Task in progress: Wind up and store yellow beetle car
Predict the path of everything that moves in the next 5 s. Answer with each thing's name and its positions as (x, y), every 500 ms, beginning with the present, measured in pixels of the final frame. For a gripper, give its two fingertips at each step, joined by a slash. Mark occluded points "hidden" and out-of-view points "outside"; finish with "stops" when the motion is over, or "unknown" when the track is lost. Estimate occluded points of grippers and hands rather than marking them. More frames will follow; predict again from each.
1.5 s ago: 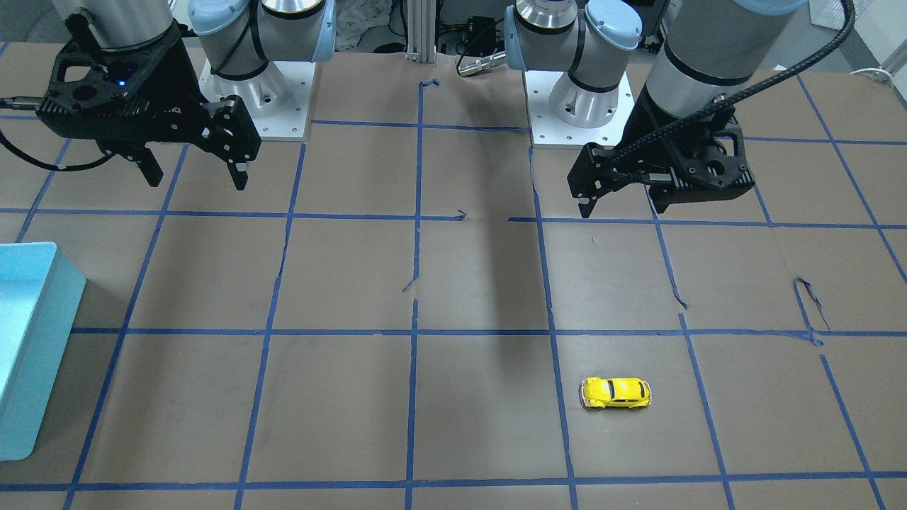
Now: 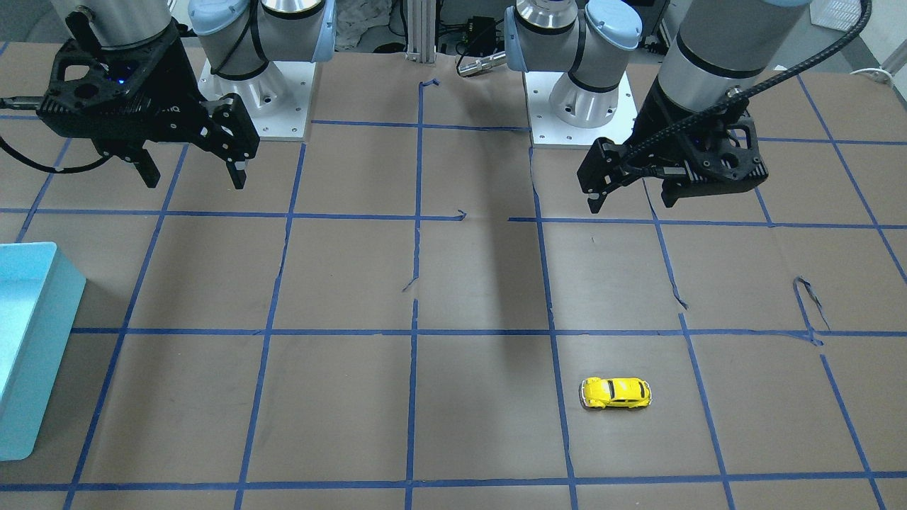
robot's left gripper: (661, 203)/(594, 209) (661, 203)/(594, 209) (661, 202)/(594, 208) (662, 204)/(595, 210) (671, 231)/(609, 242) (677, 255)/(638, 289) (653, 290)/(640, 339) (637, 332)/(633, 384) (627, 355)/(626, 406) (620, 364)/(622, 415) (621, 381)/(621, 407)

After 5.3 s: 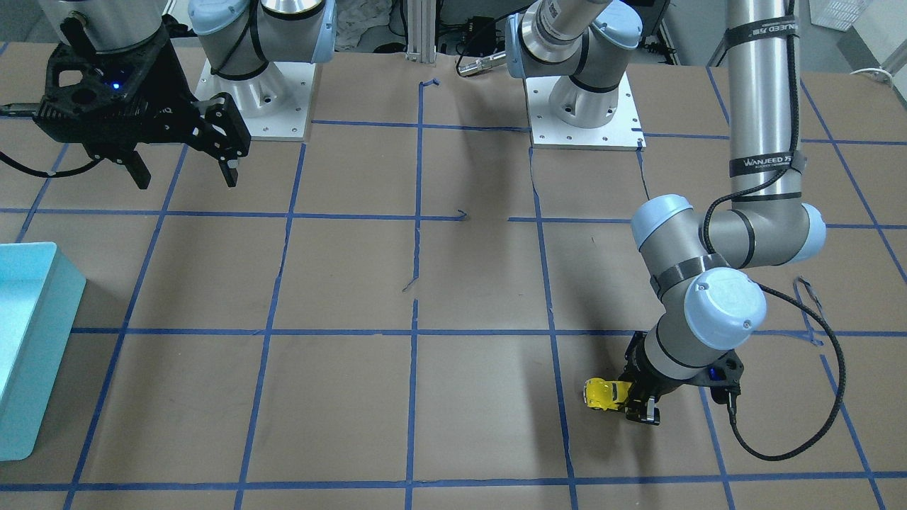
yellow beetle toy car: (618, 394) (573, 392) (531, 391) (546, 393) (567, 395) (602, 396) (618, 393) (612, 384) (564, 370) (374, 338) (184, 307)
robot's left gripper: (622, 383)/(623, 408) (570, 383)/(572, 408) (535, 378)/(539, 404) (549, 381)/(552, 406) (572, 383)/(574, 408) (609, 385)/(612, 410) (664, 381)/(667, 406) (702, 370)/(708, 406) (704, 353)/(706, 405) (743, 302)/(708, 339) (743, 255)/(689, 278)

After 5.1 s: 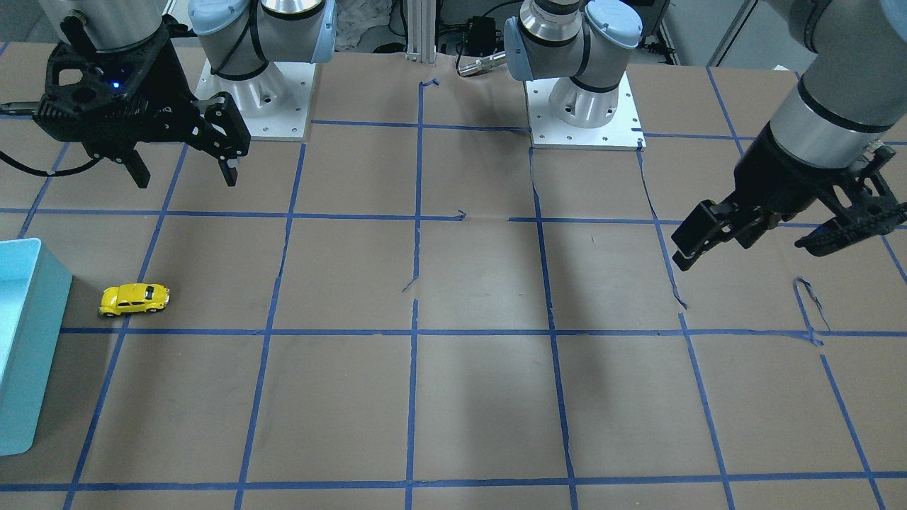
yellow beetle toy car: (135, 299) (135, 299) (135, 299) (135, 299) (135, 299) (135, 299) (130, 298) (121, 295) (111, 292) hidden hidden
robot's left gripper: (737, 245)/(681, 266) (723, 233)/(655, 238) (680, 212)/(608, 207) (670, 201)/(598, 195) (669, 196)/(598, 190) (672, 195)/(602, 190) stops
robot's right gripper: (231, 181)/(150, 183) (238, 174)/(159, 182) (218, 196)/(154, 230) (135, 232)/(96, 286) (115, 275)/(101, 327) (126, 272)/(121, 318) (137, 274)/(129, 317) (127, 288)/(121, 309) (62, 280)/(53, 305) outside outside

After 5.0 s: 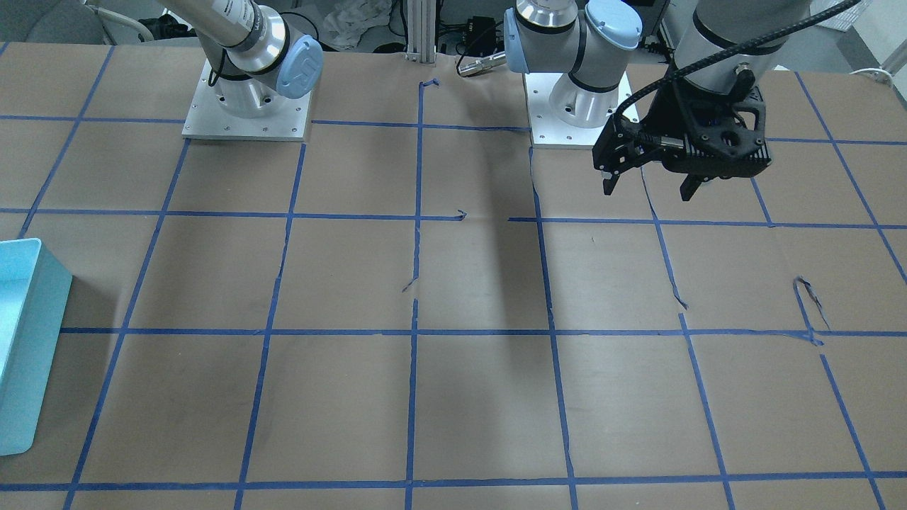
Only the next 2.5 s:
robot's right gripper: outside outside outside outside (133, 217)/(82, 272) (252, 207)/(189, 249)

